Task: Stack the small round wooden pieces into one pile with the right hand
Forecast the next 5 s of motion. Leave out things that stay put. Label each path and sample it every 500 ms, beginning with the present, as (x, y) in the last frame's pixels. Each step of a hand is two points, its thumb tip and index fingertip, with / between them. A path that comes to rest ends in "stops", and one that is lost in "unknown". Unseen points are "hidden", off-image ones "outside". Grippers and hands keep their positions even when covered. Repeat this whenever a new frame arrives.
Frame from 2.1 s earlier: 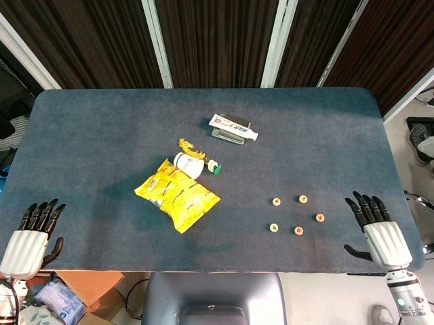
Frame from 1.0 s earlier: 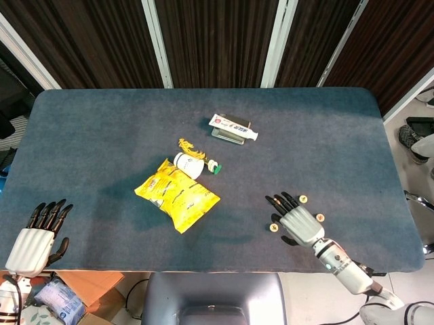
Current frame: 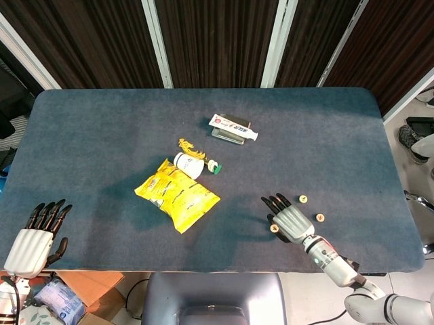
round wooden chess piece with dark marking: (275, 228) (274, 227) (276, 204) (278, 200) stops
round wooden chess piece with dark marking: (303, 199) (303, 199) hidden hidden hidden hidden hidden (303, 199) (302, 199) (297, 198) (279, 197)
right robot hand: (276, 232)/(271, 223) (276, 232)/(272, 222) (278, 210)/(275, 199) (280, 205)/(277, 196) (280, 205)/(277, 195) (287, 205)/(282, 192) (299, 205)/(293, 189) (306, 205)/(302, 192) (303, 205)/(300, 194) (297, 202)/(295, 193) (280, 202)/(277, 192)

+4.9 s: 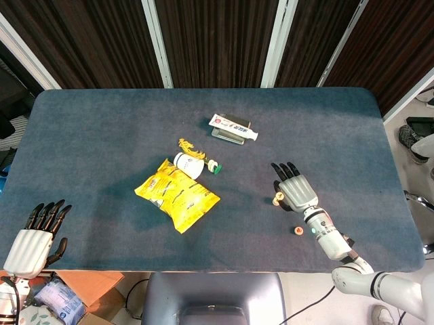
round wooden chess piece with red marking: (298, 231) (298, 231) (298, 231) (298, 231) (298, 231) (298, 231) (298, 230) (290, 219) (279, 201) (279, 196) (279, 197)
right robot hand: (280, 201)/(277, 192) (279, 203)/(277, 193) (280, 204)/(277, 194) (282, 206)/(275, 188) (294, 232)/(284, 216) (301, 237)/(295, 225) (299, 236)/(295, 226) (291, 224)/(287, 214) (279, 206)/(276, 196) (280, 201)/(277, 192) (280, 203)/(277, 193)

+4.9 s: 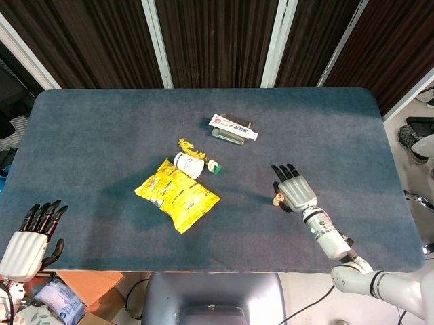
round wooden chess piece with red marking: hidden hidden (320, 217) (320, 217) (320, 218) (321, 219) (317, 214) (298, 202) (281, 195) stops
right robot hand: (280, 202)/(277, 193) (281, 203)/(277, 190) (297, 211)/(292, 196) (317, 221)/(313, 207) (321, 224)/(318, 212) (321, 224)/(318, 214) (316, 219)/(314, 209) (298, 207)/(296, 197) (281, 201)/(279, 190) stops

